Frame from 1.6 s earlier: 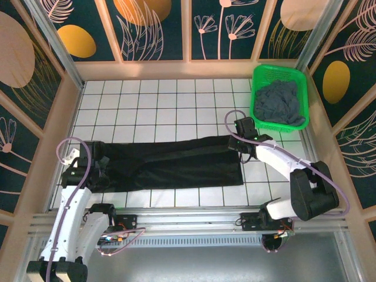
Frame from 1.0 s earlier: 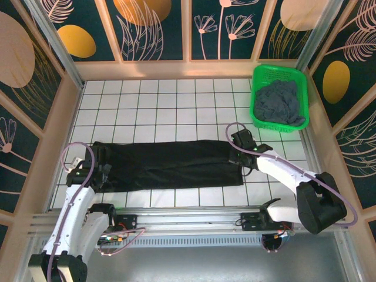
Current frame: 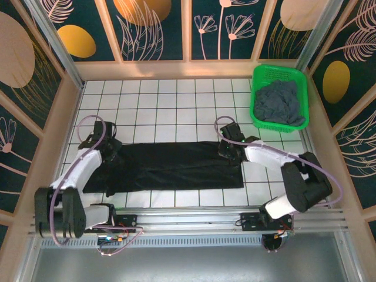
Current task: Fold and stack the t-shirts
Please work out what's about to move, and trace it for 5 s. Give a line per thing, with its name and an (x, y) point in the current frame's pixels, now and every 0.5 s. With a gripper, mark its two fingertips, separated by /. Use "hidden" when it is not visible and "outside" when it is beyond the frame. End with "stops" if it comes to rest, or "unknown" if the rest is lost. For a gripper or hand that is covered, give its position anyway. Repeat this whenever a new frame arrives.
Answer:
black t-shirt: (164, 167) (163, 161) (161, 155) (161, 152) (162, 152) (162, 152) (162, 152) (162, 152) (162, 152) (162, 155) (161, 157)
robot's left gripper: (111, 152)/(114, 147) (102, 154)/(104, 151) (98, 143)/(100, 137) (106, 152)/(109, 146) (136, 142)/(139, 137) (133, 152)/(137, 148) (133, 165)/(140, 163) (131, 167)/(135, 167) (136, 165)/(136, 165) (145, 170)/(146, 170) (147, 170)/(153, 167)
robot's right gripper: (223, 151)/(226, 152) (228, 144)/(231, 145) (226, 130)/(229, 131) (229, 146)/(229, 146) (224, 138)/(224, 138) (218, 143)/(220, 144) stops

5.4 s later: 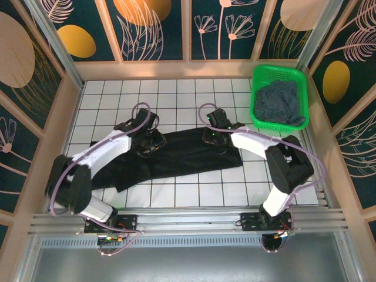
black t-shirt: (161, 157) (162, 160) (164, 158) (170, 152) stops
robot's left gripper: (159, 145)/(163, 143) (170, 152)/(173, 151) (171, 153)/(174, 151) (168, 136)/(178, 131) (126, 169)/(133, 162) (124, 171)/(130, 165) (126, 168)/(130, 164) (127, 166)/(129, 165) (126, 163)/(126, 162) (122, 160)/(123, 159) (123, 166)/(127, 163)
robot's right gripper: (207, 137)/(210, 138) (201, 150)/(204, 151) (204, 147)/(206, 148) (210, 132)/(215, 133) (186, 146)/(192, 146) (183, 149)/(189, 149) (184, 151)/(190, 152) (185, 153)/(191, 154) stops

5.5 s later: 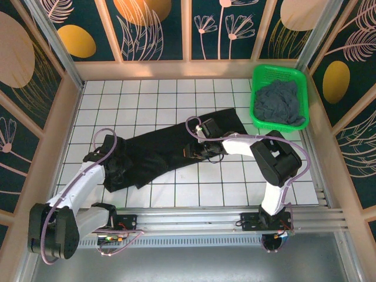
black t-shirt: (170, 150) (170, 150) (170, 149) (171, 149) (171, 149) (172, 149) (172, 149) (180, 145) (187, 141) stops
robot's left gripper: (121, 170)/(128, 165) (126, 167)/(129, 165) (125, 162)/(125, 162) (120, 160)/(120, 160) (116, 161)/(119, 159) (112, 151)/(118, 147) (131, 165)/(134, 161) (136, 127)/(139, 123) (180, 95)/(183, 91) (167, 93)/(174, 85) (150, 168)/(157, 164)
robot's right gripper: (186, 154)/(192, 155) (186, 154)/(192, 155) (186, 154)/(192, 155) (186, 154)/(192, 155) (186, 154)/(192, 155) (204, 130)/(209, 132) (219, 122)/(222, 123) (223, 146)/(226, 147) (186, 169)/(191, 170) (201, 161)/(209, 162) (201, 187)/(210, 187)

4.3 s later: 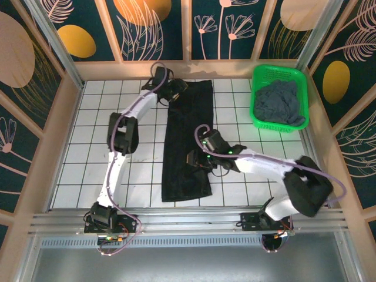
black t-shirt: (188, 143) (188, 143) (188, 143) (188, 143) (187, 143) (190, 145) (191, 129) (191, 122) (191, 119) stops
robot's left gripper: (178, 94)/(184, 87) (155, 141)/(162, 136) (152, 185)/(159, 182) (158, 190)/(166, 187) (161, 192)/(164, 190) (169, 189)/(169, 189) (169, 155)/(169, 155) (170, 131)/(171, 131) (164, 126)/(172, 119) (162, 156)/(168, 150) (168, 155)/(173, 149)
robot's right gripper: (190, 160)/(197, 162) (201, 182)/(210, 182) (201, 191)/(211, 192) (205, 190)/(214, 192) (205, 193)/(205, 193) (208, 193)/(208, 193) (209, 154)/(209, 154) (210, 130)/(210, 130) (208, 120)/(217, 124) (210, 142)/(221, 147) (208, 149)/(216, 154)

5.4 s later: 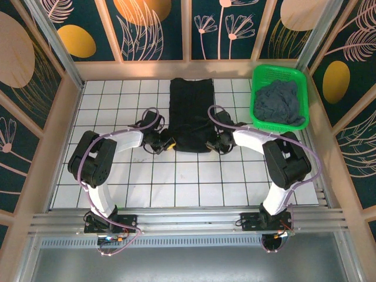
black t-shirt: (192, 116) (192, 98) (190, 132) (189, 133) (188, 134) (188, 134) (188, 132) (189, 130) (187, 128) (176, 117) (109, 97)
robot's left gripper: (173, 145)/(173, 145) (172, 112)/(172, 112) (165, 161)/(165, 161) (163, 168)/(163, 168) (163, 144)/(163, 144) (165, 117)/(165, 117) (164, 112)/(170, 104) (176, 144)/(183, 134) (189, 153)/(193, 141) (179, 132)/(180, 131) (115, 107)/(115, 106)
robot's right gripper: (211, 146)/(211, 146) (214, 116)/(215, 116) (210, 164)/(211, 164) (209, 176)/(209, 176) (211, 150)/(211, 150) (212, 120)/(212, 120) (209, 113)/(222, 120) (220, 127)/(233, 136) (223, 129)/(234, 138) (227, 129)/(238, 139) (221, 128)/(232, 136)

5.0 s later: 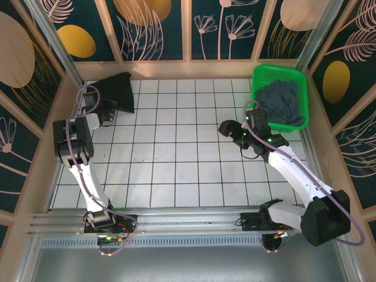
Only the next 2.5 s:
robot's left gripper: (115, 106)/(116, 106) (107, 121)/(115, 105) (101, 119)/(116, 103) (90, 150)/(111, 141) (94, 135)/(114, 128) (95, 133)/(115, 127)
robot's right gripper: (221, 128)/(232, 136) (221, 117)/(234, 127) (246, 107)/(263, 116) (258, 137)/(278, 143) (262, 128)/(282, 134) (256, 126)/(275, 130)

